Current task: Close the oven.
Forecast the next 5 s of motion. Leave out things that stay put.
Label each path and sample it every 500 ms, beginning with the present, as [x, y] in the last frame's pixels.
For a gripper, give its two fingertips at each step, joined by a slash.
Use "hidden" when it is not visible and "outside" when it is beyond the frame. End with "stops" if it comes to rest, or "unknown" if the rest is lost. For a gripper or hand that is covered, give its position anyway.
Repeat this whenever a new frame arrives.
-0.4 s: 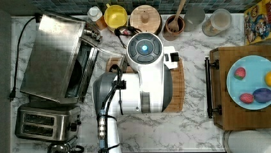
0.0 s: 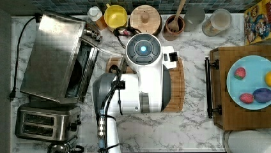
gripper: [151, 70]/[148, 67] [146, 75]/[143, 73] [151, 81]/[148, 80] [149, 76]/[146, 75] [144, 83]/[141, 82] [140, 83]/[138, 83] [137, 85]/[135, 84] [135, 83]/[133, 82] [132, 81]/[130, 80] [128, 82]/[126, 81] [127, 83]/[125, 83]

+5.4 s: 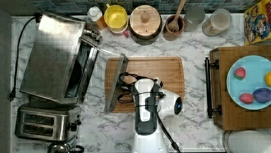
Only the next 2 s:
toaster oven glass door: [105, 79] [102, 78] [101, 78] [94, 76] [90, 75]
gripper: [127, 83]/[124, 82] [121, 80]/[118, 79] [121, 77]/[117, 77] [110, 74]/[107, 74] [74, 73]/[71, 73]

